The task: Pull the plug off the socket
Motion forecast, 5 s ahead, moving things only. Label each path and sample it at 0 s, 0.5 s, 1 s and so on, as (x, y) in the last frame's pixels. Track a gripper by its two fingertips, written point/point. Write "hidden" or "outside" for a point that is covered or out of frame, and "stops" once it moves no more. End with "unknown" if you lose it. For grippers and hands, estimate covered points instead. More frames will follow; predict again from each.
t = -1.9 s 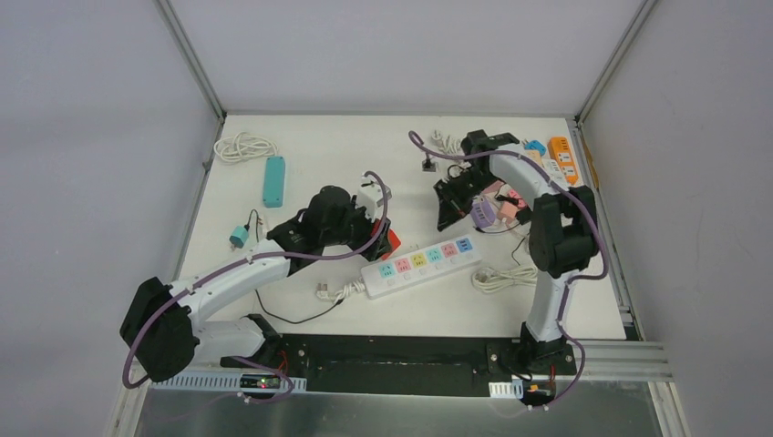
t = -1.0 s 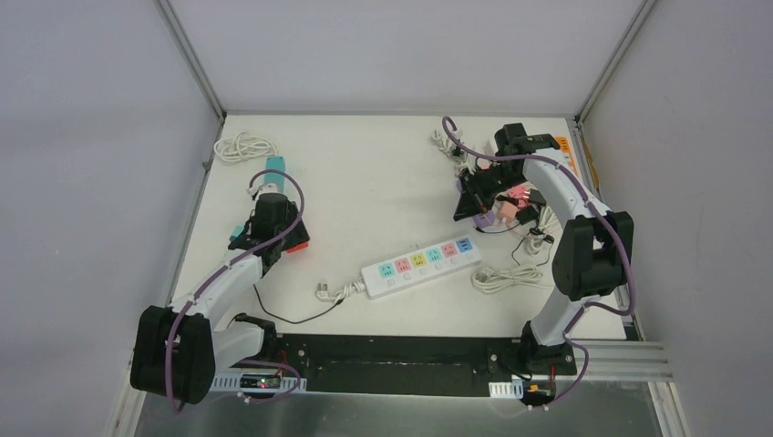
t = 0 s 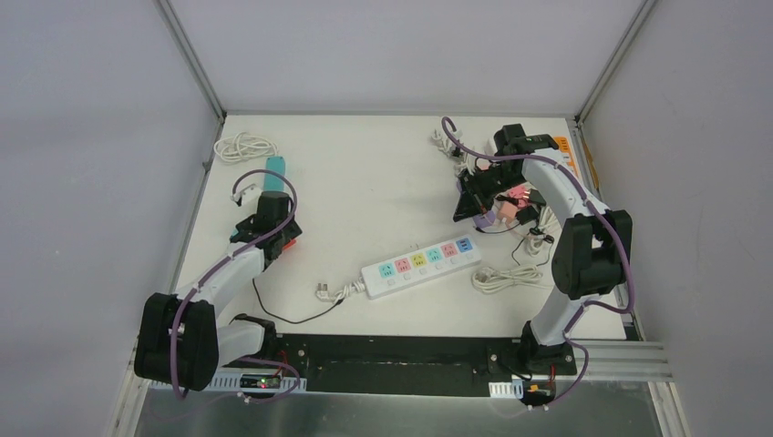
white power strip with coloured sockets: (420, 264) (420, 264) (420, 264) (420, 264) (420, 264) (420, 264) (420, 264) (420, 264) (420, 264) (412, 260) (358, 231)
robot's left gripper: (264, 239)/(287, 227) (257, 237)/(289, 219) (266, 224)/(298, 207) (292, 215)/(322, 205) (338, 206)/(363, 210) (404, 235)/(424, 265) (413, 238)/(427, 271) (417, 245)/(429, 278) (416, 250)/(427, 281) (413, 250)/(423, 276) (349, 219)/(372, 233)
robot's right gripper: (455, 219)/(455, 219) (455, 219)/(455, 219) (455, 219)/(455, 219) (456, 221)/(456, 221) (456, 220)/(456, 220) (463, 216)/(463, 216) (466, 215)/(467, 214) (468, 214)/(472, 210) (466, 216)/(477, 206) stops

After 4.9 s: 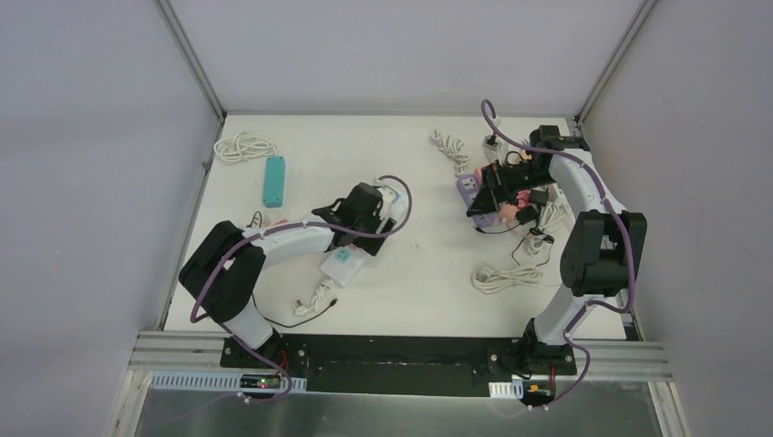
white power strip with coloured sockets: (365, 235) (315, 201) (304, 190) stops
robot's left gripper: (359, 226)/(380, 243) (296, 191)/(323, 191) (290, 187)/(316, 185) (285, 181)/(317, 178) (288, 181)/(322, 178) (310, 179)/(344, 176) (305, 172)/(341, 178) (294, 183)/(331, 195) stops
robot's right gripper: (468, 213)/(479, 204) (468, 212)/(480, 203) (468, 211)/(480, 202) (468, 210)/(480, 201) (468, 210)/(480, 201) (477, 208)/(492, 197) (512, 173)/(543, 158) (519, 154)/(545, 151) (516, 154)/(537, 155) stops

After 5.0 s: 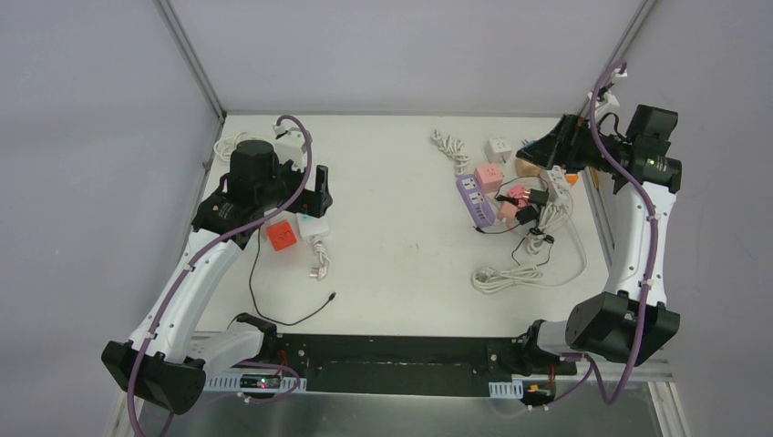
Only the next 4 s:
robot's left gripper: (297, 184)/(332, 196) (297, 185)/(332, 197) (298, 186)/(333, 198) (298, 186)/(333, 198) (296, 186)/(331, 197) (280, 182)/(315, 184) (285, 181)/(319, 182) (290, 182)/(323, 183) (295, 183)/(326, 185)
robot's right gripper: (519, 152)/(540, 154) (521, 152)/(541, 154) (522, 152)/(542, 154) (522, 152)/(542, 155) (514, 157)/(541, 159) (524, 161)/(560, 160) (537, 156)/(577, 157) (529, 156)/(567, 155) (524, 156)/(561, 156)

